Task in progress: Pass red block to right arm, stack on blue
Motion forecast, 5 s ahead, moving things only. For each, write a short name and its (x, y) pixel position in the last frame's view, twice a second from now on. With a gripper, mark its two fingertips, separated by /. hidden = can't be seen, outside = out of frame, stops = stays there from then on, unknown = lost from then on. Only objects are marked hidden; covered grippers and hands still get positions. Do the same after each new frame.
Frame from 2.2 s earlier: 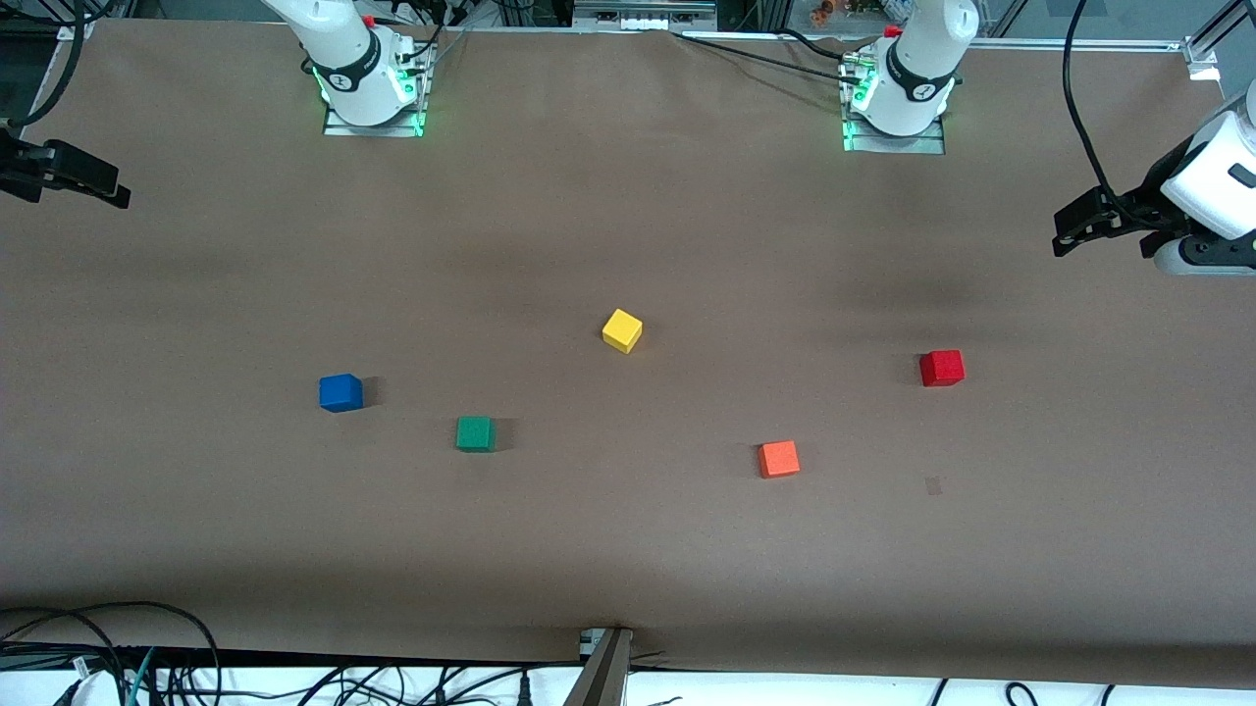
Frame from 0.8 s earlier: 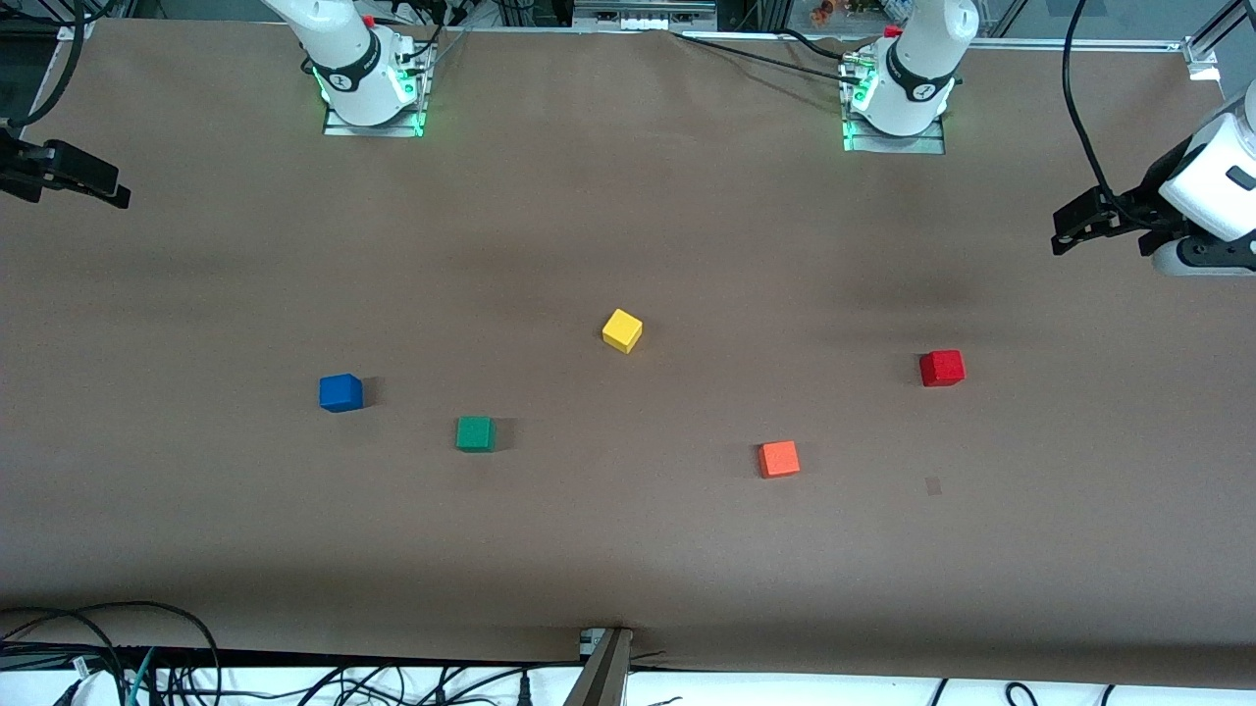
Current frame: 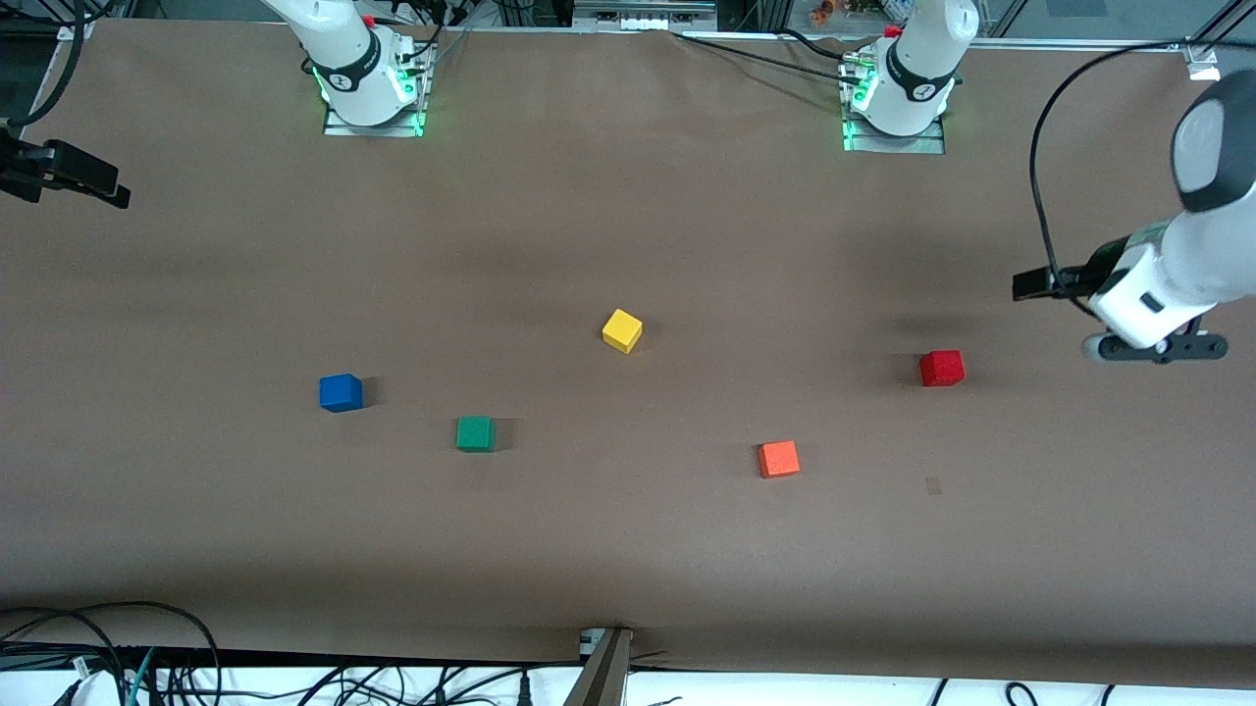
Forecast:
red block: (942, 367) (942, 367) (942, 367) (942, 367) (940, 368) (939, 368) (939, 371) (944, 372) (890, 358) (821, 343) (747, 333)
robot's left gripper: (1017, 292)/(1086, 291) (975, 352)/(1036, 352) (941, 368)/(997, 370) (921, 364)/(974, 367) (914, 363)/(965, 366) (915, 363)/(954, 366) (927, 371)/(957, 373) (929, 362)/(962, 371) (906, 347)/(931, 371) (805, 323)/(822, 355) (725, 300)/(736, 342)
robot's right gripper: (42, 195)/(124, 201) (44, 196)/(125, 201) (45, 198)/(126, 203) (58, 213)/(136, 220) (74, 225)/(151, 231) (88, 232)/(163, 236) (93, 233)/(168, 237) (136, 244)/(208, 243) (254, 272)/(311, 261) (356, 294)/(391, 282) (411, 320)/(426, 313)

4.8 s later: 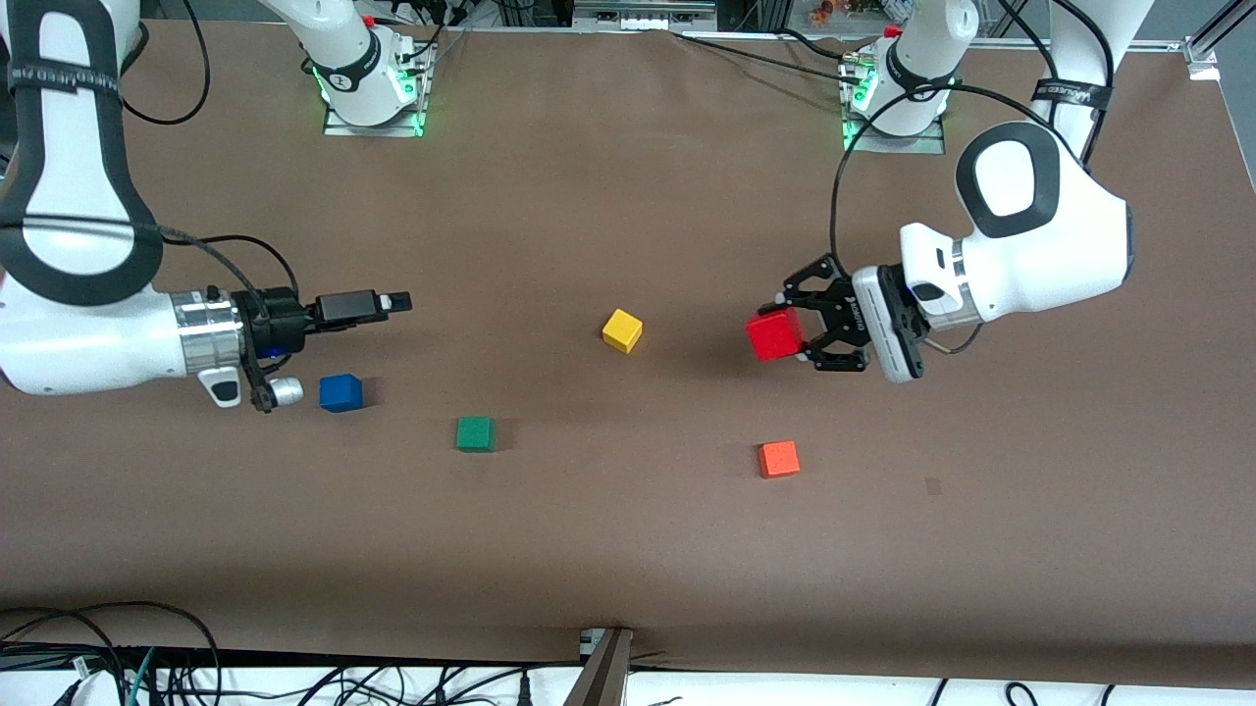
red block: (773, 335) (711, 330) (656, 329) (616, 328) (584, 330) (576, 335) (573, 337) (572, 337) (572, 337) (559, 340) (497, 352)
robot's left gripper: (761, 313)/(776, 350) (695, 299)/(702, 342) (646, 307)/(651, 351) (609, 308)/(614, 352) (574, 311)/(581, 353) (565, 316)/(572, 358) (565, 317)/(572, 359) (565, 318)/(572, 361) (568, 302)/(581, 372) (568, 297)/(582, 371) (586, 292)/(604, 364)
robot's right gripper: (388, 311)/(411, 300) (437, 332)/(442, 326) (482, 344)/(473, 339) (534, 361)/(527, 358) (567, 364)/(562, 361) (572, 348)/(568, 343) (574, 342)/(571, 338) (576, 343)/(573, 341) (576, 343)/(574, 341) (561, 350)/(559, 348) (487, 372)/(495, 366)

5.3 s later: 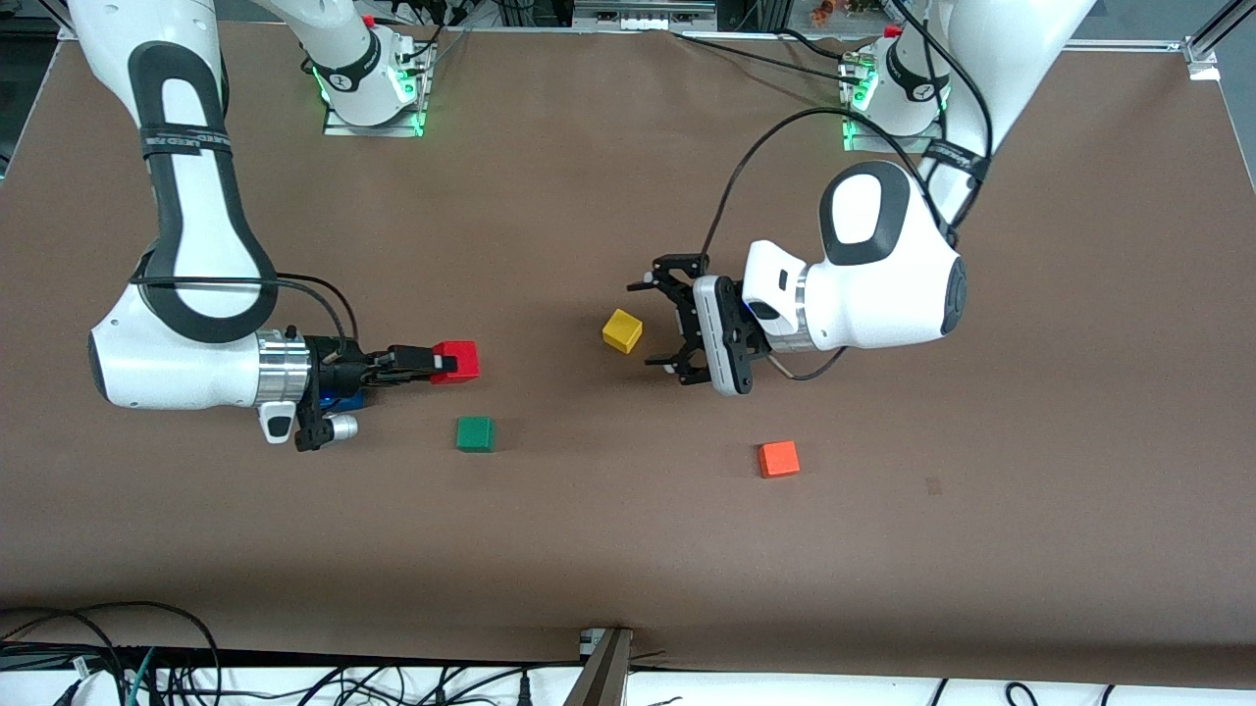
red block: (455, 361) (352, 368) (312, 384) (318, 382) (322, 380) stops
robot's left gripper: (630, 289)/(646, 356) (689, 270)/(717, 325) (803, 275)/(860, 313) (948, 278)/(1023, 300) (1033, 259)/(1114, 256) (1029, 241)/(1105, 236) stops
robot's right gripper: (441, 372)/(458, 364) (333, 380)/(363, 369) (290, 394)/(324, 386) (296, 387)/(329, 382) (301, 387)/(333, 382) (304, 387)/(337, 383) (309, 385)/(341, 381) (290, 388)/(343, 381) (237, 371)/(299, 363) (149, 313)/(220, 306) (97, 258)/(174, 248)

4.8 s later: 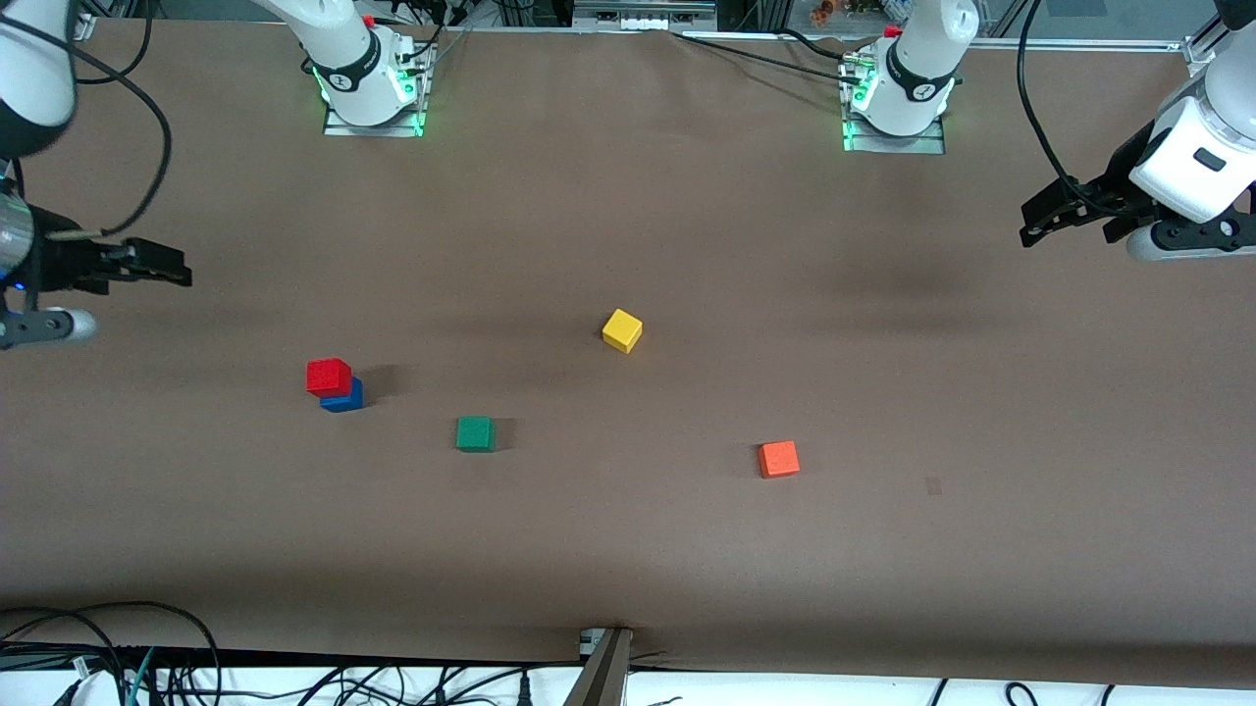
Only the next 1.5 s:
robot's right gripper: (110, 285)/(186, 277) (51, 223)/(136, 214) (44, 201)/(129, 195) (58, 201)/(142, 197)

